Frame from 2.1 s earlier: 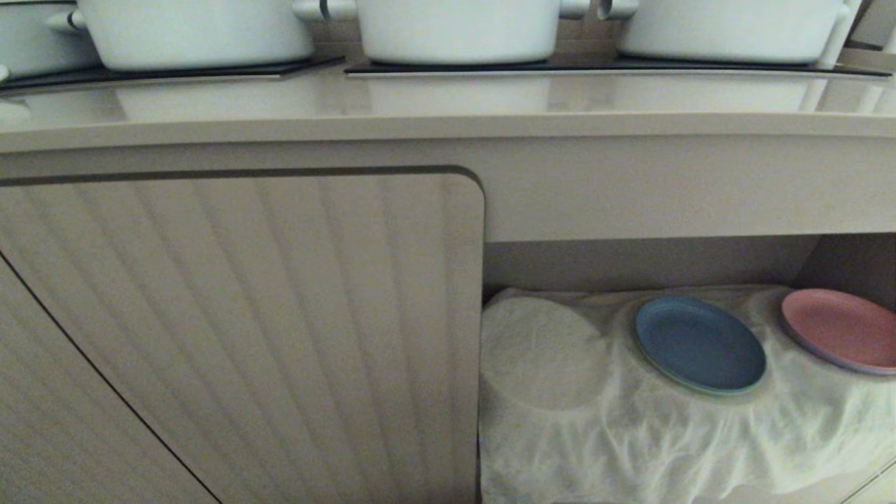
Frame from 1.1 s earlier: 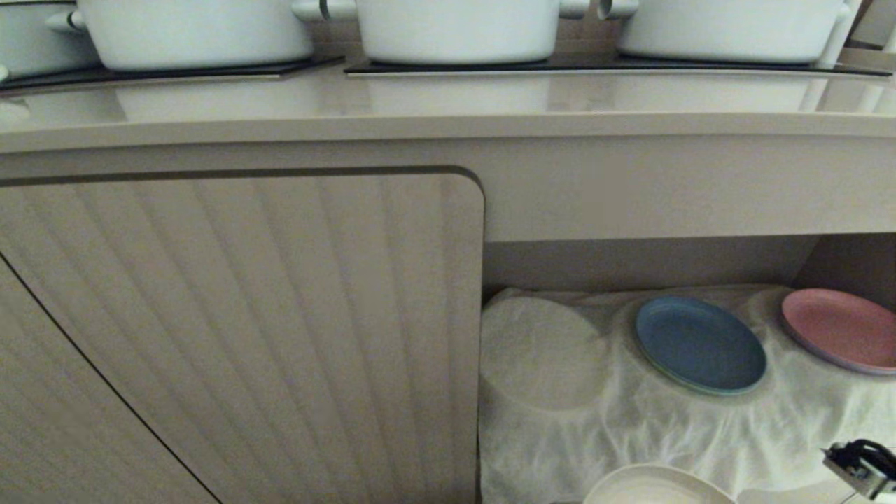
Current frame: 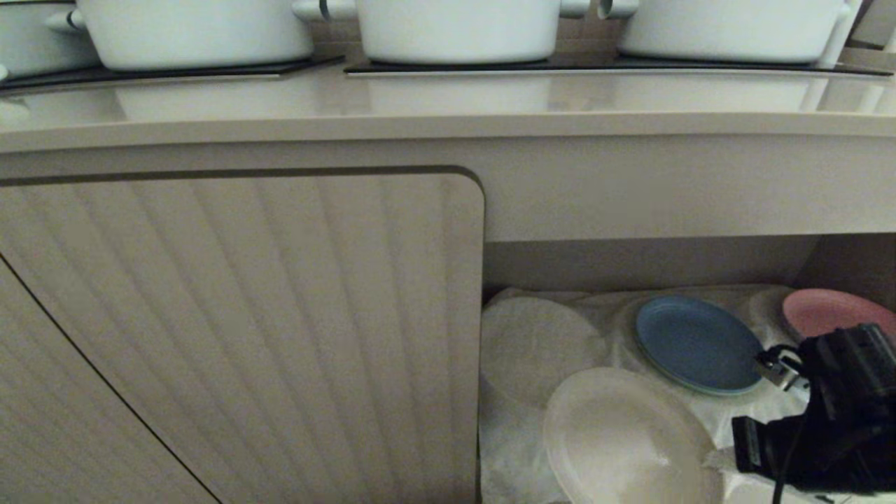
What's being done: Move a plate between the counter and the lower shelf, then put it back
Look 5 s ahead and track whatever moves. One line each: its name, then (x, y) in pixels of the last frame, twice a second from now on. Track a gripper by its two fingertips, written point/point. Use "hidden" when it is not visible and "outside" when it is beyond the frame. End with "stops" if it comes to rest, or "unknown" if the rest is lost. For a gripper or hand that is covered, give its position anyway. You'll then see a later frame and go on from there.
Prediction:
beige plate: (633, 448) (612, 424) (599, 402) (587, 381) (575, 367) (565, 361) (556, 359) (547, 357) stops
robot's right gripper: (709, 467)/(713, 469) (681, 438)/(684, 440) (664, 415)/(667, 417) (649, 394)/(652, 396) (633, 377)/(635, 379) (619, 376)/(622, 377) (603, 369)/(606, 370) stops

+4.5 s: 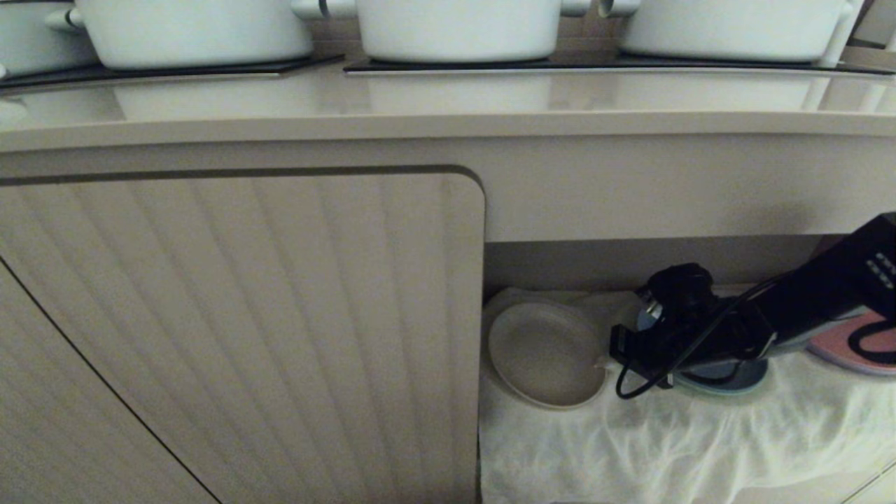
robot's right gripper: (600, 368)/(602, 369) (600, 368)/(602, 369) (600, 368)/(602, 369) (600, 369)/(603, 371) (599, 368)/(604, 371) (586, 356)/(615, 374) (591, 369)/(633, 394) (607, 384)/(657, 414) (648, 423)/(675, 437) (708, 464)/(711, 465) (780, 498)/(783, 499)

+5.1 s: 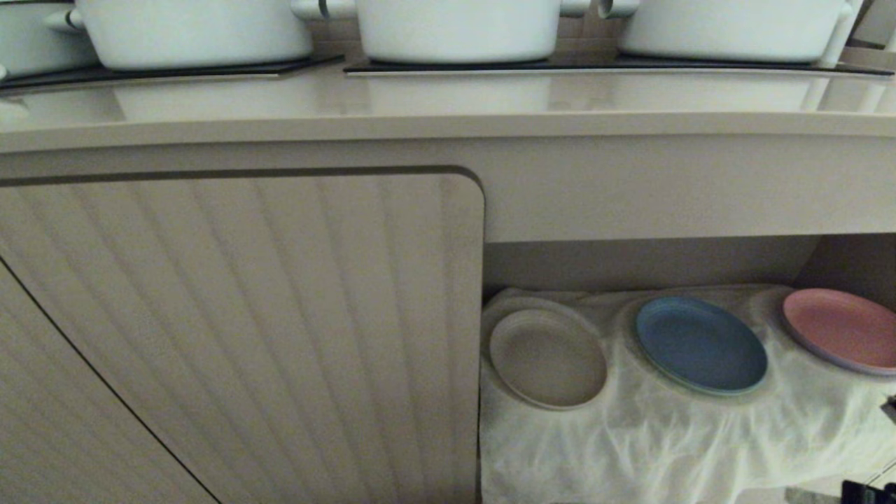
robot's right gripper: (792, 502)/(794, 503) outside outside outside outside outside outside outside outside outside (882, 460)/(886, 460)

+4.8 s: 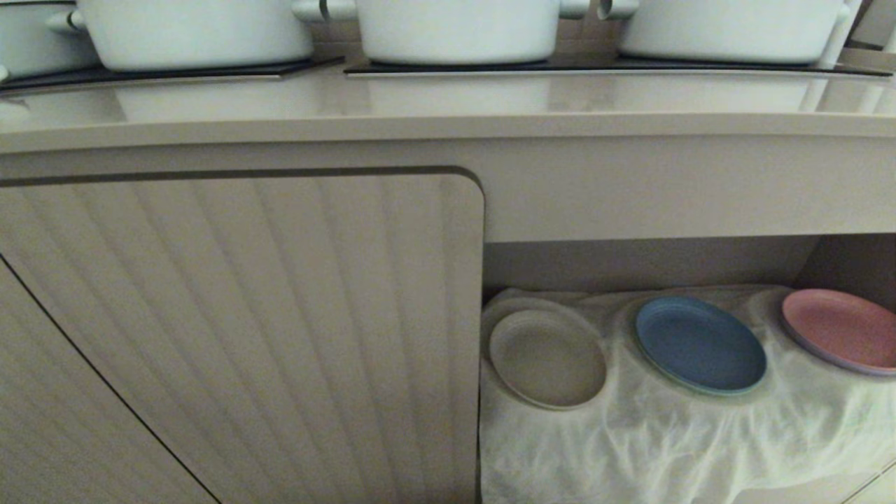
robot's right gripper: outside (821, 422)/(824, 421) (735, 417)/(738, 416) (683, 411)/(685, 410) (653, 406)/(655, 406) (633, 417)/(635, 416) (621, 388)/(623, 387) (618, 381)/(620, 380) (605, 363)/(607, 362) (604, 365)/(606, 364) (596, 371)/(615, 372)

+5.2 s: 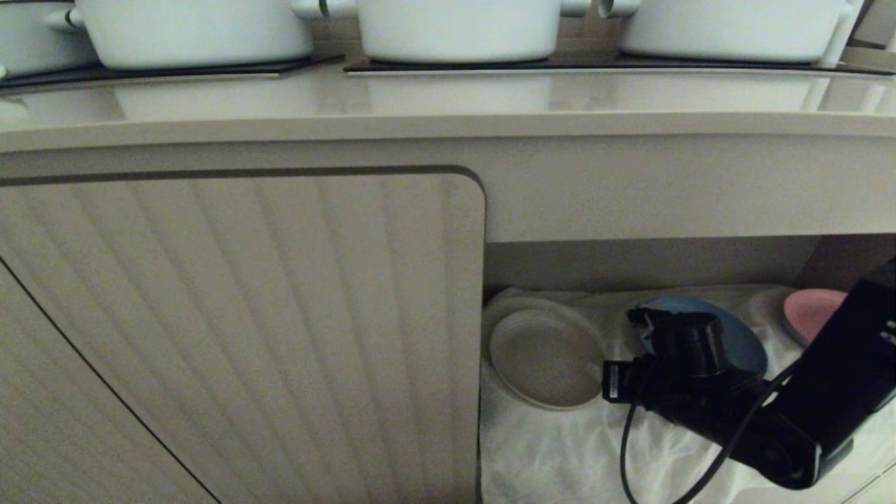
robot's right gripper: (591, 370)/(622, 371) (578, 367)/(625, 369) (569, 367)/(621, 369) (562, 364)/(614, 367) (564, 357)/(616, 362) (561, 353)/(612, 359) (557, 349)/(607, 356) (557, 354)/(606, 360) (556, 352)/(605, 358) (564, 355)/(599, 359) (581, 359)/(583, 359)

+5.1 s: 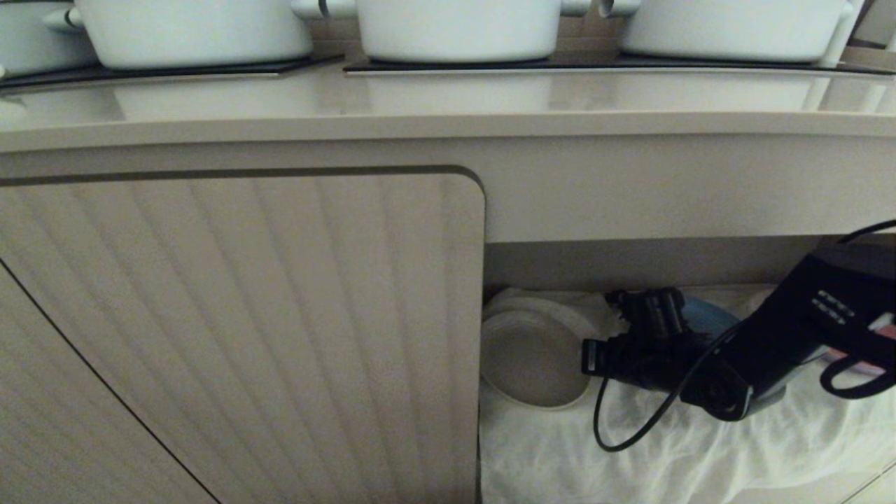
beige plate: (533, 358) (541, 368) (548, 378) (559, 392) (577, 414) (595, 435) (615, 459) (634, 473) (648, 479) (659, 486) (663, 495)
robot's right gripper: (581, 359)/(583, 359) (584, 359)/(586, 359) (597, 368)/(598, 368) (609, 386)/(611, 386) (628, 398)/(630, 398) (654, 417)/(655, 417) (684, 450)/(686, 450) (714, 488)/(716, 488) (733, 500)/(735, 500) outside outside

